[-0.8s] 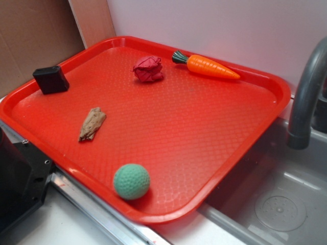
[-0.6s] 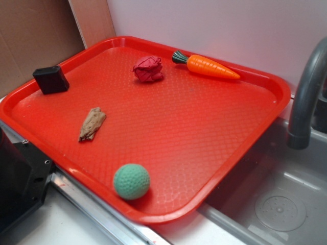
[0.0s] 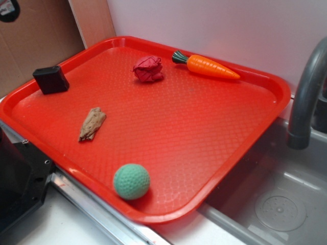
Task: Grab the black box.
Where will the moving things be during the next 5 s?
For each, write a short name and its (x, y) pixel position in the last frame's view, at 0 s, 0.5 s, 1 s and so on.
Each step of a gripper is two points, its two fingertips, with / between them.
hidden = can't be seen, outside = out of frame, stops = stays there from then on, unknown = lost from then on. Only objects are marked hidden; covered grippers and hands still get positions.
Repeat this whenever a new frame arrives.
robot's right gripper: outside/(16, 20) (52, 42)/(50, 60) (55, 58)/(50, 76) (65, 60)/(60, 80) (59, 55)/(57, 77) (59, 55)/(57, 77) (51, 65)/(46, 86) (55, 78)/(51, 97) (62, 76)/(58, 94) stops

